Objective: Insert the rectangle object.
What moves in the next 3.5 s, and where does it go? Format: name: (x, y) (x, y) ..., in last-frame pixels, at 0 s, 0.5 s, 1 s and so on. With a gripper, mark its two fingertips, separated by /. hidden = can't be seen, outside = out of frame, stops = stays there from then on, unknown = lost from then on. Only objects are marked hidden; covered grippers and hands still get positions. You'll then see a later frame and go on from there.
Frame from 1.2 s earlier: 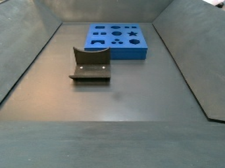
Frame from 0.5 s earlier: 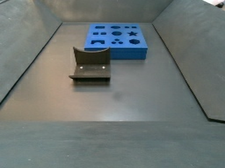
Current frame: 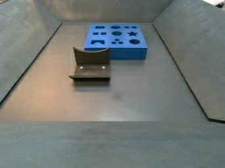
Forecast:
light blue rectangular peg: hidden hidden hidden (106, 1) (105, 6) (103, 11) (99, 15) (100, 15)
robot gripper: outside outside outside outside (105, 8)/(105, 6) (103, 11)/(103, 8) (98, 15)/(98, 12) (99, 15)/(100, 13)

